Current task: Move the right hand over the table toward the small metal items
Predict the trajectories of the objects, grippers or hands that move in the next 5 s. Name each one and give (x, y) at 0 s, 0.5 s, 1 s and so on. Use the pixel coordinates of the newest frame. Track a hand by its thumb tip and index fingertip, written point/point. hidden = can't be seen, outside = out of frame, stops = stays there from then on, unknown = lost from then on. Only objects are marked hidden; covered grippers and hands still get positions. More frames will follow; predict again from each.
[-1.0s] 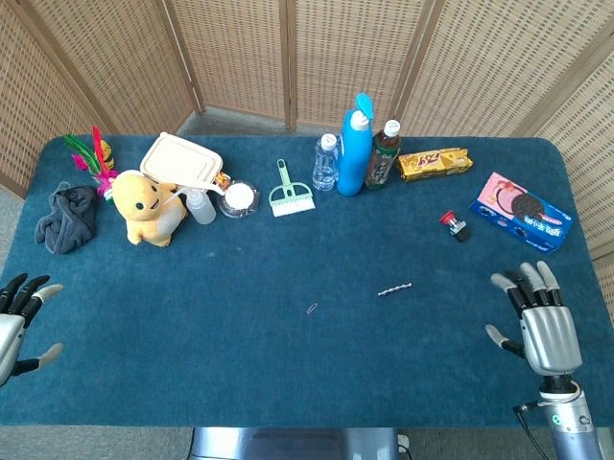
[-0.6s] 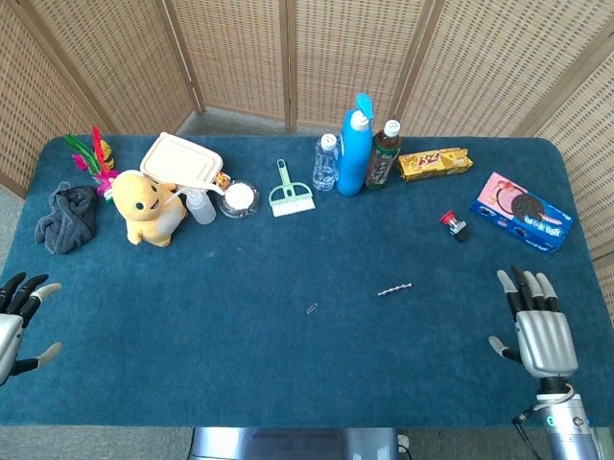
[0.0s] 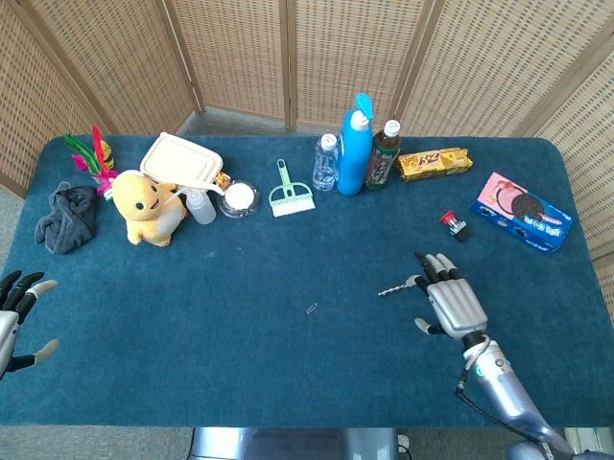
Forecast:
right robot hand: (416, 320)/(407, 284) (393, 304)/(388, 284) (390, 296)/(386, 284) (387, 296)/(384, 285) (386, 295)/(384, 286) (388, 293)/(386, 284) (387, 295)/(385, 287) stops

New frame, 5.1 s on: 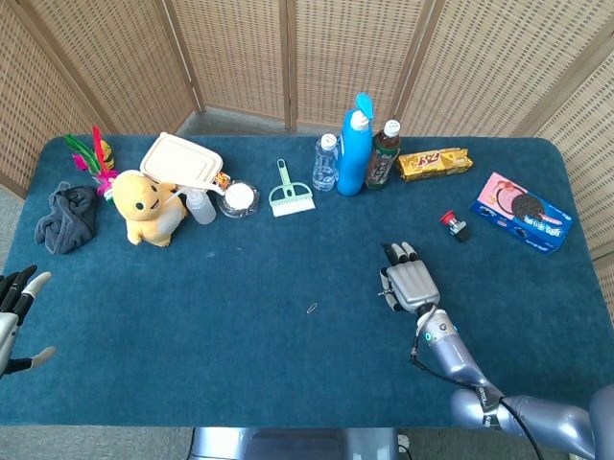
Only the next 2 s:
thin silver metal rod: (395, 289) (394, 290) (380, 295) (343, 303) (309, 299)
right robot hand: (387, 294)/(387, 289) (387, 295)/(387, 291) (374, 299)/(373, 294) (336, 306)/(335, 302) (300, 302)/(300, 297)

